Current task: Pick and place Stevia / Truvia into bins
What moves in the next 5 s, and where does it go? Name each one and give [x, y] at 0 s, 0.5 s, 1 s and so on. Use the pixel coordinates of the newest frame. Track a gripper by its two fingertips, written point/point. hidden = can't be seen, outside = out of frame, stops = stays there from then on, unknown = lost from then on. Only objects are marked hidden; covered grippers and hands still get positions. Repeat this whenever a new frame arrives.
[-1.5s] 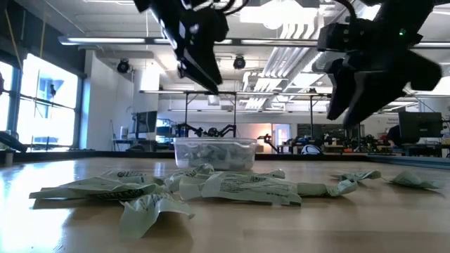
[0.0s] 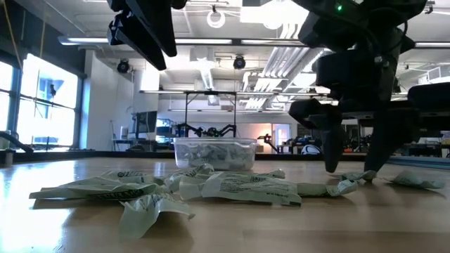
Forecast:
small crumpled sweetener packet: [354, 176] [307, 161] [260, 145] [213, 130] [211, 145] stops
crumpled sweetener packet: [413, 181] [414, 181] [415, 181] [416, 181] [416, 181] [416, 181] [416, 181] [406, 179] [333, 167] [253, 115] [221, 131]
robot's left gripper: [162, 68]/[173, 54] [163, 68]/[174, 54] [164, 69]/[175, 56] [141, 53]/[149, 46] [116, 75]/[123, 70] [132, 72]/[137, 65] [133, 71]/[138, 62] [133, 70]/[139, 62] [132, 71]/[138, 63] [128, 74]/[134, 66] [126, 75]/[132, 68]
robot's right gripper: [363, 181]/[330, 176] [327, 175]/[325, 175] [289, 134]/[289, 134] [226, 135]/[226, 135] [210, 132]/[211, 133] [330, 133]/[309, 136] [425, 168]/[372, 165] [415, 197]/[367, 190] [344, 181]/[343, 181] [263, 122]/[263, 122] [240, 136]/[240, 136]

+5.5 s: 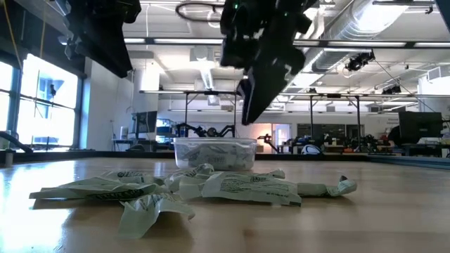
pale green sweetener packet: [262, 176] [262, 176] [264, 177] [263, 175] [252, 168] [248, 166] [252, 165] [245, 131] [231, 113] [231, 137] [229, 146]
pale green sweetener packet: [243, 176] [243, 176] [243, 176] [245, 175] [250, 174] [252, 173] [249, 173] stops
robot's left gripper: [125, 76]/[130, 68] [128, 74]/[133, 66] [128, 74]/[133, 66] [125, 75]/[129, 67] [123, 75]/[126, 67] [123, 75]/[126, 67] [123, 75]/[126, 67] [122, 75]/[125, 67] [128, 71]/[131, 62] [130, 67]/[135, 56] [136, 63]/[142, 52]
robot's right gripper: [250, 122]/[245, 126] [293, 137]/[272, 142] [254, 151]/[241, 156] [261, 182]/[257, 182] [245, 156]/[245, 156] [248, 152]/[247, 152] [255, 174]/[249, 171] [255, 161]/[255, 161] [233, 116]/[233, 116] [243, 125]/[245, 127] [258, 146]/[258, 147]

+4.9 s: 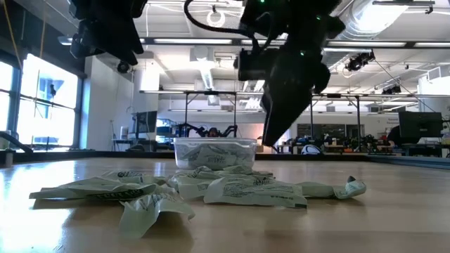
pale green sweetener packet: [248, 172] [245, 171] [241, 168] [223, 133] [206, 134] [205, 144] stops
twisted sweetener packet: [330, 189] [330, 189] [330, 189] [330, 189] [330, 189] [330, 189] [330, 189] [327, 186] [302, 170] [252, 143] [207, 129]
robot's left gripper: [135, 63]/[141, 51] [135, 64]/[139, 52] [130, 68]/[133, 57] [129, 68]/[132, 59] [129, 68]/[134, 58] [132, 66]/[137, 55] [128, 65]/[130, 53] [126, 64]/[127, 52] [125, 64]/[126, 52] [119, 68]/[121, 57] [117, 72]/[119, 62]
robot's right gripper: [267, 145]/[264, 147] [250, 170]/[255, 171] [254, 173]/[256, 172] [232, 130]/[232, 130] [214, 129]/[215, 130] [243, 120]/[238, 125] [318, 144]/[294, 149] [320, 180]/[304, 181] [309, 190]/[304, 188] [230, 122]/[230, 122] [207, 137]/[207, 137]

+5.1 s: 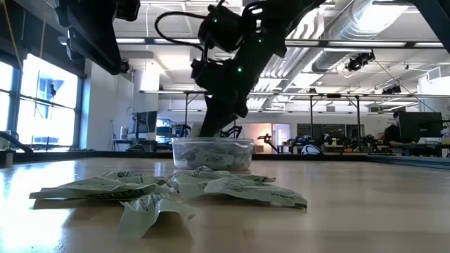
wrinkled sweetener packet: [197, 176] [197, 176] [197, 176] [197, 176] [197, 176] [197, 176] [197, 176] [197, 176] [200, 173] [206, 170] [212, 138]
robot's left gripper: [117, 73]/[118, 63] [117, 74]/[120, 65] [126, 68]/[129, 57] [131, 60]/[135, 47] [131, 60]/[133, 48] [127, 60]/[129, 47] [131, 61]/[134, 49] stops
robot's right gripper: [202, 139]/[202, 139] [201, 139]/[204, 139] [208, 121]/[213, 121] [237, 116]/[235, 118] [216, 142]/[213, 141] [221, 167]/[207, 159] [229, 179]/[210, 170] [209, 152]/[195, 149] [231, 177]/[216, 176] [240, 187]/[239, 186] [213, 118]/[213, 118]

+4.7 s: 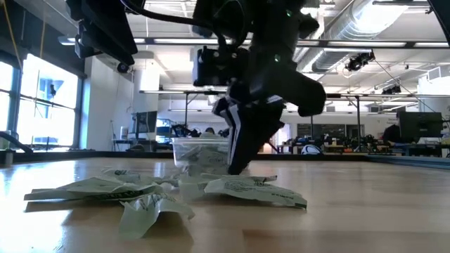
wrinkled sweetener packet: [210, 169] [214, 117] [213, 130] [211, 160] [211, 172] [213, 172] [216, 153] [220, 104] [209, 133] [215, 140] [215, 139]
robot's left gripper: [132, 63]/[135, 51] [131, 62]/[133, 50] [126, 57]/[129, 44] [129, 57]/[132, 44] [129, 57]/[132, 44] [125, 58]/[127, 45] [122, 61]/[123, 49] [131, 34]/[133, 20] [129, 26]/[130, 12] stops
robot's right gripper: [233, 172]/[232, 172] [223, 103]/[223, 103] [227, 120]/[227, 120] [229, 124]/[233, 123] [220, 145]/[217, 145] [207, 169]/[214, 166] [218, 178]/[220, 178] [223, 110]/[223, 110] [210, 131]/[212, 131] [212, 135]/[215, 134] [225, 112]/[226, 111]

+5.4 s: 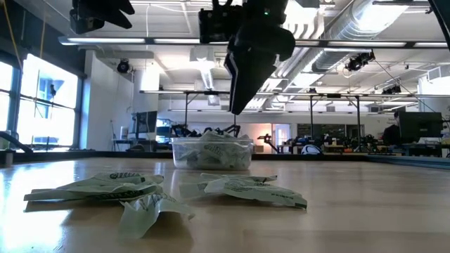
thin sweetener packet: [240, 179] [240, 179] [240, 179] [240, 179] [244, 178] [249, 177] [250, 179] [247, 181] [250, 181] [250, 165] [204, 89]
robot's left gripper: [130, 26]/[133, 11] [130, 25]/[133, 11] [128, 25]/[131, 10] [129, 25]/[132, 10] [123, 37]/[125, 22] [124, 39]/[124, 24] [126, 39]/[125, 25] [130, 41]/[129, 28] [136, 43]/[138, 32] [138, 42]/[140, 31] [131, 43]/[133, 32]
robot's right gripper: [237, 113]/[234, 111] [236, 111]/[234, 110] [234, 107]/[233, 107] [228, 111]/[221, 115] [219, 153]/[223, 153] [216, 178]/[227, 174] [239, 182]/[246, 179] [257, 146]/[250, 141] [264, 181]/[232, 175] [279, 186]/[266, 183] [206, 92]/[206, 92]

